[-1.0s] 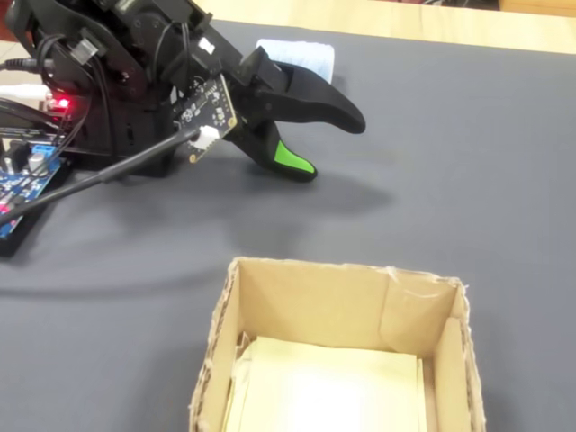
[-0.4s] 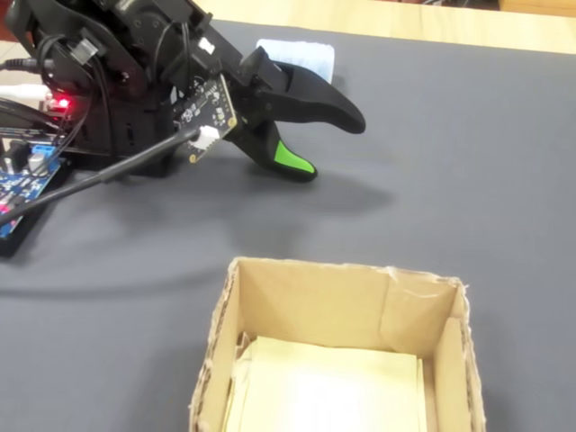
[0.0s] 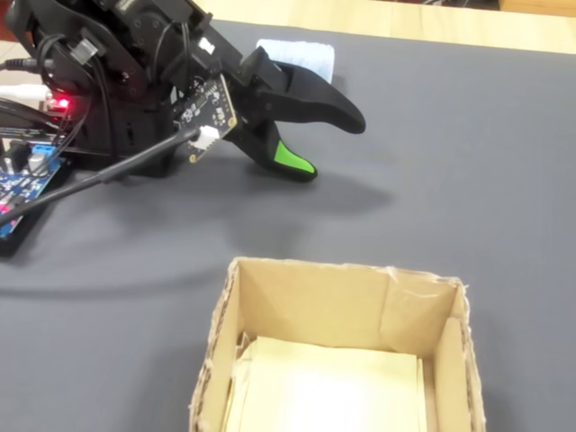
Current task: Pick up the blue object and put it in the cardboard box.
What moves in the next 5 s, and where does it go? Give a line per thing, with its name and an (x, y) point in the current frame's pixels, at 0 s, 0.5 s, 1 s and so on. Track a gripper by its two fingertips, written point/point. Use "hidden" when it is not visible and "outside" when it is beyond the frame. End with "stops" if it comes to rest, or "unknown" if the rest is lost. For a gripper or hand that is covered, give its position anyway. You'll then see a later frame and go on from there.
light blue yarn roll: (295, 64) (295, 64) (295, 64) (295, 64) (295, 64) (295, 64) (295, 64) (295, 64) (295, 64) (297, 64) (332, 35)
black gripper with green pads: (361, 129)/(314, 175) (361, 129)/(314, 175) (361, 129)/(314, 175) (361, 129)/(314, 175) (361, 114)/(315, 163) (343, 75)/(304, 131) (312, 47)/(283, 110) (331, 13)/(306, 69) (292, 27)/(271, 76) (296, 46)/(281, 85) (329, 17)/(316, 55)

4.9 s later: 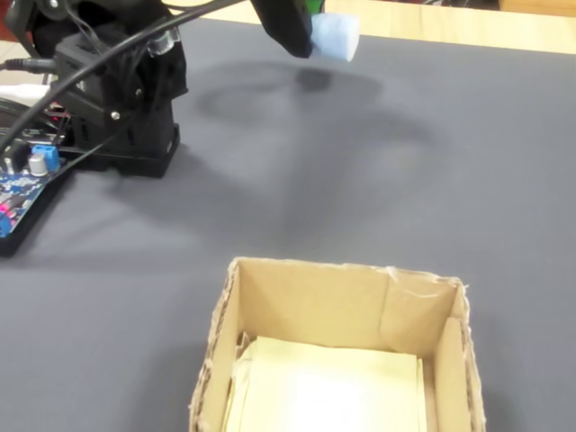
light blue yarn roll: (322, 35) (372, 32) (363, 95) (351, 165) (345, 235) (353, 295) (362, 354) (365, 378) stops
black gripper with green pads: (317, 20)/(307, 55) (377, 5)/(352, 53) (387, 79)/(347, 105) (386, 158)/(341, 162) (389, 188)/(348, 189) (421, 131)/(375, 161) (453, 74)/(402, 133) (426, 83)/(372, 141) (361, 137)/(305, 174) (361, 129)/(313, 175) (361, 129)/(313, 175)

